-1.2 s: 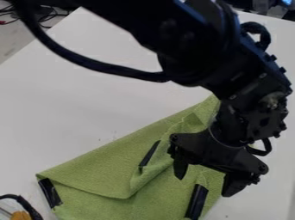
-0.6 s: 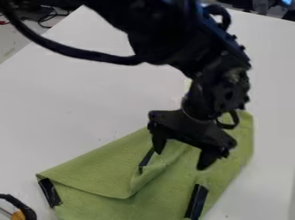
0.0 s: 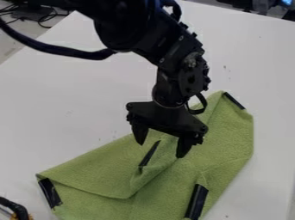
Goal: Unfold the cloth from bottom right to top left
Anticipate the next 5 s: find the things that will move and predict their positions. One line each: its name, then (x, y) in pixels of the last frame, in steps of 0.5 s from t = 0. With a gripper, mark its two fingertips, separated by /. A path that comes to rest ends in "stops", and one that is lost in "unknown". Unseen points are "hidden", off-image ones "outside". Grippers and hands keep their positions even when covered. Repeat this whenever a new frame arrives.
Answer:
green cloth with black tape: (155, 175) (155, 175) (155, 175) (155, 175) (154, 175) (151, 170) (149, 163) (148, 155) (147, 147) (146, 140) (145, 134)
black robot gripper: (141, 145)/(179, 158) (141, 149)/(172, 159) (143, 154)/(164, 161) (145, 155)/(160, 159) (147, 145)/(155, 147) (134, 113)/(141, 115) (125, 99)/(134, 103) (120, 91)/(130, 97) (114, 84)/(127, 91) (110, 76)/(126, 85) (108, 68)/(127, 79)

